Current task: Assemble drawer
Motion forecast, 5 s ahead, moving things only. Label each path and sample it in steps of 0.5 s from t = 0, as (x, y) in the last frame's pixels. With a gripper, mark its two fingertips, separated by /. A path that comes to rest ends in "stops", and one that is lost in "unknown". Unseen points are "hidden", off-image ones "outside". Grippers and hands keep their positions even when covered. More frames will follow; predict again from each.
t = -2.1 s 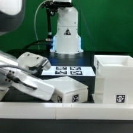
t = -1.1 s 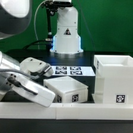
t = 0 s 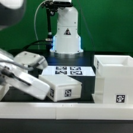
white drawer with knob: (60, 87) (53, 75) (49, 66) (45, 74) (43, 82) (40, 82) (35, 84) (32, 85) (32, 86) stops
gripper: (38, 90)/(41, 91) (35, 61)/(38, 61) (31, 53)/(35, 53) (31, 52)/(36, 52) (35, 59)/(41, 59) (34, 60)/(41, 60) (30, 61)/(36, 62) (29, 64)/(36, 64) (28, 66)/(34, 66) (26, 65)/(49, 66) (39, 67)/(65, 66)

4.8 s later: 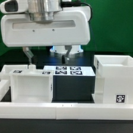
white drawer with knob: (32, 86) (32, 86) (32, 86) (32, 86) (32, 85) (32, 85) (32, 85) (32, 84) (34, 80) (34, 80) (31, 80)
gripper: (36, 63)/(62, 63) (40, 66)/(66, 65) (37, 72)/(63, 72) (38, 71)/(63, 70) (34, 78)/(61, 76) (33, 83)/(59, 82) (35, 85)/(60, 86) (36, 84)/(59, 86) (37, 81)/(59, 84) (41, 79)/(56, 80) (48, 79)/(49, 80)

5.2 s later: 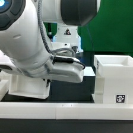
white drawer with knob: (30, 80) (34, 66) (26, 71) (24, 73) (26, 73) (23, 73) (20, 73) (27, 78) (37, 86) (38, 88) (38, 88)
gripper: (48, 80)/(50, 80) (51, 65)/(52, 65) (46, 68)/(48, 68) (43, 73)/(44, 73) (44, 74)/(46, 74) (40, 75)/(42, 75) (38, 76)/(39, 76) (44, 78)/(45, 78) (53, 87)/(55, 87) (45, 86)/(63, 86) (42, 87)/(65, 89)

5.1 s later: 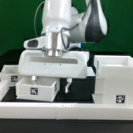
white drawer with knob: (38, 88) (36, 88) (36, 88) (37, 88) (40, 87) (41, 86) (40, 86) (37, 88) (37, 90) (41, 93) (52, 94)
gripper: (40, 90)/(62, 92) (43, 89)/(65, 90) (47, 92)/(68, 90) (49, 91)/(67, 90) (57, 91)/(60, 90) (55, 89)/(56, 89) (55, 89)/(57, 89) (53, 88)/(54, 88) (50, 89)/(51, 89) (47, 90)/(48, 89) (56, 90)/(56, 90)

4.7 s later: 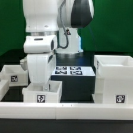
white drawer with knob: (42, 94) (58, 94) (72, 94) (78, 94) (82, 94) (83, 94) (84, 94) (85, 94) (86, 94) (87, 95) (88, 95)
gripper: (46, 90)/(46, 90) (64, 90)/(64, 90) (69, 89)/(69, 89) (76, 89)/(76, 88) (77, 89)/(77, 89) (80, 90)/(80, 89) (80, 90)/(80, 89) (82, 90)/(82, 90) (84, 90)/(84, 89) stops

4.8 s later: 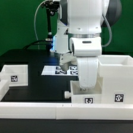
white drawer with knob: (88, 95) (88, 95) (88, 95) (88, 94) (88, 94) (89, 94) (95, 94) (96, 94) (96, 94) (98, 94) (104, 94)
gripper: (84, 90)/(84, 90) (86, 90)/(86, 89) (86, 90)/(86, 89) (80, 82)/(80, 74) (58, 93)/(59, 83) (69, 95)/(70, 85) (74, 93)/(75, 84) (74, 100)/(71, 91) (72, 100)/(70, 92) (79, 99)/(77, 91) (83, 98)/(81, 90)

